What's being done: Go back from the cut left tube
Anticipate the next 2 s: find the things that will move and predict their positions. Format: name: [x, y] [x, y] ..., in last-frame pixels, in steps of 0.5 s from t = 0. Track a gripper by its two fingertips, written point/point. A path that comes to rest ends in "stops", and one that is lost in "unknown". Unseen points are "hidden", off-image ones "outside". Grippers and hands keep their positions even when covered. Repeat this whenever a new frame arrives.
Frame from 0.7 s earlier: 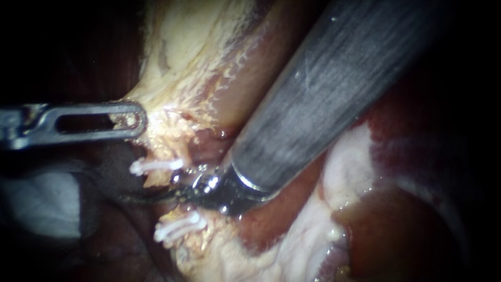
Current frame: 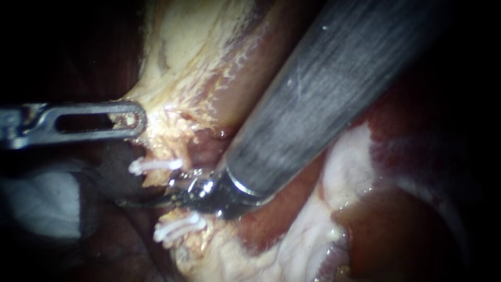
right gripper (curved scissors): [121, 195]/[116, 203] [128, 203]/[127, 228] [141, 211]/[141, 248] [216, 202]/[226, 249] [284, 171]/[301, 224]

